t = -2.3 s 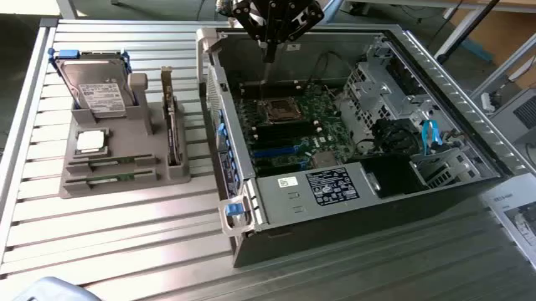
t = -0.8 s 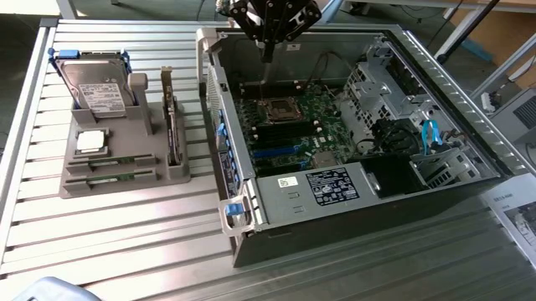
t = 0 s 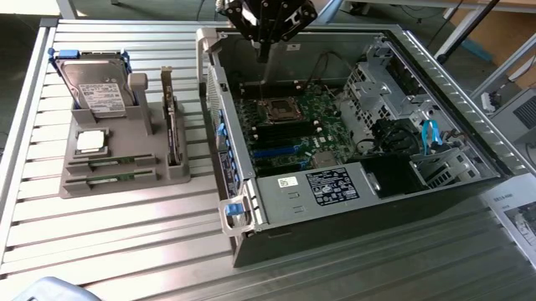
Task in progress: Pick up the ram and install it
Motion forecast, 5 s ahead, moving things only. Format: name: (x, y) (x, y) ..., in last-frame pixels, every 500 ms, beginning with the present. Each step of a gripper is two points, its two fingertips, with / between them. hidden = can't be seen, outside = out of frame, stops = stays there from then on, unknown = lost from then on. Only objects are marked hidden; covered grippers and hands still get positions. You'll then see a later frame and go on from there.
gripper: (262, 59)/(262, 59) (259, 59)/(258, 59) (255, 59)/(254, 59) (251, 59)/(251, 59) (246, 59)/(246, 59) (242, 60)/(242, 60) (236, 60)/(236, 60) (230, 60)/(230, 60) (224, 60)/(224, 60) (218, 60)/(218, 60) (212, 60)/(212, 60)

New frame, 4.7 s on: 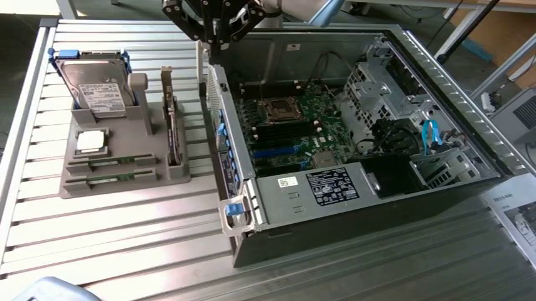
gripper: (216, 60)/(216, 60) (209, 61)/(209, 61) (199, 61)/(199, 61) (192, 61)/(192, 61) (187, 61)/(187, 61) (182, 61)/(181, 61) (174, 62)/(174, 62) (166, 62)/(166, 62) (157, 62)/(157, 62) (148, 63)/(148, 63) (138, 63)/(138, 63)

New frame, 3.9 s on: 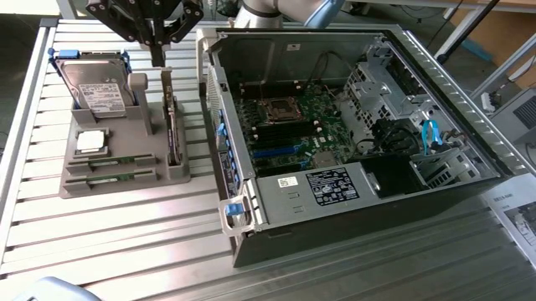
gripper: (159, 62)/(159, 62) (150, 63)/(150, 63) (140, 63)/(140, 63) (131, 63)/(131, 63) (122, 64)/(122, 64) (113, 64)/(113, 64) (103, 65)/(103, 65) (93, 65)/(93, 65) (86, 65)/(86, 65) stops

